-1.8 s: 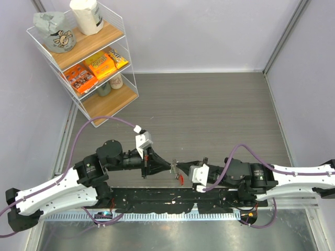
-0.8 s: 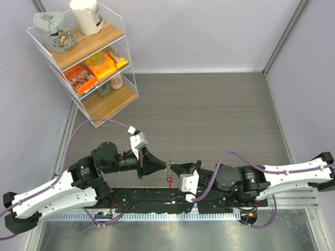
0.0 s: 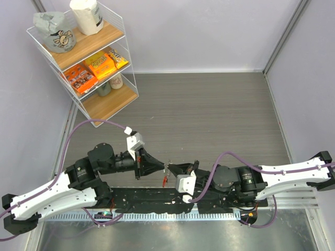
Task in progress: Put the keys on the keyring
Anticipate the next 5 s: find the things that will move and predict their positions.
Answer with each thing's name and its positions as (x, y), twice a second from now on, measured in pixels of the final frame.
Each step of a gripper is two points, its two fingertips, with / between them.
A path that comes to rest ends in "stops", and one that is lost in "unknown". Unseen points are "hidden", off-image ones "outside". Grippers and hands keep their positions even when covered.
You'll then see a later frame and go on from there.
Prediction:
metal keyring with red handle: (166, 173) (165, 171) (165, 167) (166, 159) (167, 155) (167, 152) (165, 152) (163, 151) (174, 151) (191, 158) (182, 174)
key with green tag: hidden hidden hidden hidden hidden hidden hidden hidden (172, 151) (187, 158) (182, 172)
key with black tag: (166, 178) (165, 177) (164, 176) hidden hidden hidden hidden (157, 154) (167, 155) (180, 157) (158, 177)
robot's left gripper: (165, 165)/(165, 165) (164, 166)/(164, 166) (165, 163)/(165, 163) (167, 158)/(167, 159) (166, 157)/(168, 164) (165, 153)/(169, 173) (157, 149)/(161, 171) (156, 147)/(160, 170) (147, 144)/(151, 171) (156, 149)/(155, 179) (159, 151)/(152, 183)
robot's right gripper: (168, 166)/(169, 165) (167, 164)/(167, 164) (166, 158)/(166, 158) (166, 152)/(166, 152) (164, 150)/(165, 150) (164, 147)/(164, 147) (160, 148)/(160, 148) (160, 149)/(160, 148) (176, 148)/(176, 147) (205, 145)/(205, 144) (187, 166)/(187, 166)

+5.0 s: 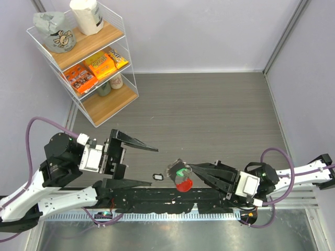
metal keyring with red handle: (180, 175) (175, 180) (174, 181) (176, 178) (173, 179) (171, 180) (171, 179) (172, 175) (172, 167) (167, 156) (164, 156)
key with green tag: (181, 173) (176, 178) (173, 180) (172, 179) (169, 181) (166, 181) (165, 177) (166, 173) (167, 166) (161, 156) (159, 155)
key with black tag: (158, 177) (161, 185) (168, 188) (172, 184) (169, 185) (165, 185) (165, 184) (166, 182) (162, 174) (161, 163) (159, 164)
robot's left gripper: (159, 152)/(152, 183) (165, 158)/(158, 181) (165, 162)/(160, 179) (169, 161)/(163, 180) (172, 160)/(167, 176) (172, 164)/(169, 172) (170, 169)/(170, 169) (170, 165)/(170, 165) (171, 155)/(171, 155) (164, 143)/(164, 143) (161, 144)/(161, 144)
robot's right gripper: (187, 167)/(187, 166) (179, 173)/(179, 172) (176, 172)/(176, 172) (177, 170)/(178, 169) (173, 171)/(173, 170) (170, 171)/(170, 170) (170, 169)/(171, 169) (172, 168)/(173, 164) (184, 157)/(186, 150) (175, 151)/(179, 144) (169, 150)/(173, 144)

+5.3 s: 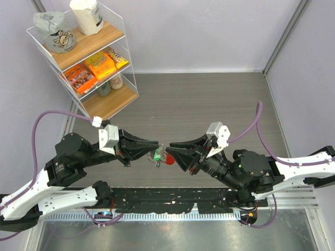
metal keyring with red handle: (163, 156) (161, 157) (160, 156) (161, 157) (165, 159) (170, 161) (173, 161) (173, 155) (162, 165) (151, 165) (142, 162)
key with green tag: (158, 155) (157, 156) (156, 156) (160, 156) hidden hidden hidden (169, 143) (154, 163) (140, 162) (128, 156)
key with black tag: (158, 164) (157, 167) (156, 164) (154, 168) hidden hidden hidden (177, 166) (172, 166) (165, 166) (158, 165)
robot's left gripper: (160, 144)/(160, 144) (159, 144)/(159, 144) (158, 143)/(158, 143) (157, 147)/(157, 147) (153, 159)/(153, 159) (155, 159)/(155, 161) (159, 150)/(159, 164) (163, 147)/(166, 157) (161, 146)/(163, 155) (156, 147)/(159, 157) (142, 145)/(148, 156)
robot's right gripper: (167, 148)/(170, 144) (163, 148)/(166, 144) (161, 146)/(163, 144) (166, 142)/(166, 142) (167, 148)/(168, 148) (167, 152)/(167, 151) (169, 148)/(170, 148) (169, 143)/(169, 143) (170, 140)/(170, 139) (170, 148)/(176, 142) (164, 154)/(172, 147)

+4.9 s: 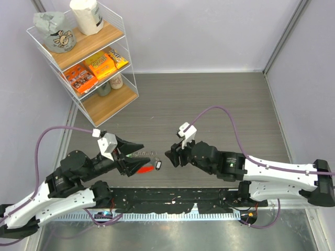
metal keyring with red handle: (142, 162) (142, 162) (142, 162) (142, 162) (143, 162) (144, 163) (141, 158) (159, 162) (154, 161) (166, 178) (158, 189)
key with green tag: (129, 156) (128, 156) (127, 157) (128, 157) (129, 155) (131, 153) (140, 148) (154, 147) (162, 149) (164, 163) (165, 179)
key with black tag: (158, 165) (158, 165) (158, 165) (159, 165) (160, 165) (161, 165) (158, 166) (171, 179) (158, 168) (180, 184) (160, 199)
robot's left gripper: (145, 146)/(151, 158) (124, 142)/(133, 150) (115, 142)/(125, 147) (116, 142)/(126, 148) (117, 143)/(127, 148) (118, 143)/(128, 149) (123, 144)/(131, 152) (128, 146)/(134, 156) (144, 151)/(147, 164) (147, 152)/(149, 169) (153, 160)/(150, 181)
robot's right gripper: (166, 153)/(174, 146) (143, 152)/(150, 147) (126, 151)/(132, 148) (127, 154)/(132, 152) (126, 153)/(127, 153) (132, 150)/(132, 150) (142, 143)/(143, 143) (159, 143)/(159, 142) (168, 145)/(168, 145) (168, 159)/(168, 158) (169, 173)/(169, 172)

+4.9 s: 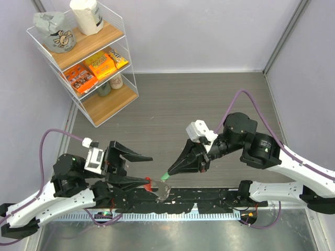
metal keyring with red handle: (158, 189) (161, 194) (166, 200) (157, 200) (159, 198) (161, 197) (158, 197) (161, 200) (165, 201) (166, 203) (168, 201)
key with green tag: (165, 178) (165, 184) (165, 188) (165, 189) (165, 188) (164, 187) (164, 187) (164, 187) (167, 189) (171, 190) (173, 192)
key with black tag: (159, 200) (167, 194) (171, 198) (162, 199) (167, 200) (173, 202) (170, 200) (169, 200) (168, 198) (165, 199) hidden
robot's left gripper: (153, 159)/(151, 180) (154, 164)/(150, 186) (160, 171)/(153, 193) (166, 177)/(158, 194) (168, 180)/(160, 195) (167, 186)/(163, 193) (165, 186)/(161, 194) (165, 188)/(159, 198) (165, 192)/(163, 196) (165, 192)/(165, 192) (164, 191)/(164, 191)
robot's right gripper: (169, 172)/(169, 171) (168, 179)/(167, 178) (169, 183)/(168, 183) (169, 183)/(169, 182) (167, 182)/(167, 181) (167, 182)/(166, 181) (167, 182)/(167, 181) (168, 182)/(167, 181) (168, 182)/(168, 182) (174, 185)/(173, 184) (178, 190)/(178, 189)

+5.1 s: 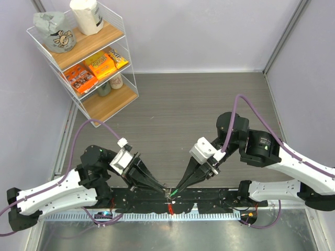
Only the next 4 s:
metal keyring with red handle: (169, 201) (168, 201) (166, 191) (176, 165) (182, 140) (186, 127) (185, 132) (184, 138) (183, 141)
key with green tag: (173, 193) (173, 193) (169, 183) (177, 161) (182, 147) hidden hidden hidden (166, 151)
key with black tag: hidden hidden (161, 195) (173, 170) (171, 156) hidden hidden hidden (198, 131)
robot's left gripper: (165, 191)/(165, 191) (164, 190)/(164, 190) (166, 178)/(166, 178) (174, 150)/(174, 150) (179, 125)/(179, 125) (183, 126)/(183, 126) (173, 137)/(175, 138) (167, 134)/(176, 139) (154, 134)/(166, 144)
robot's right gripper: (178, 190)/(178, 189) (178, 191)/(177, 190) (185, 192)/(177, 173) (188, 167)/(191, 151) (189, 161)/(196, 152) (192, 161)/(198, 153) (192, 162)/(200, 153) (191, 160)/(204, 149) (190, 147)/(207, 139)

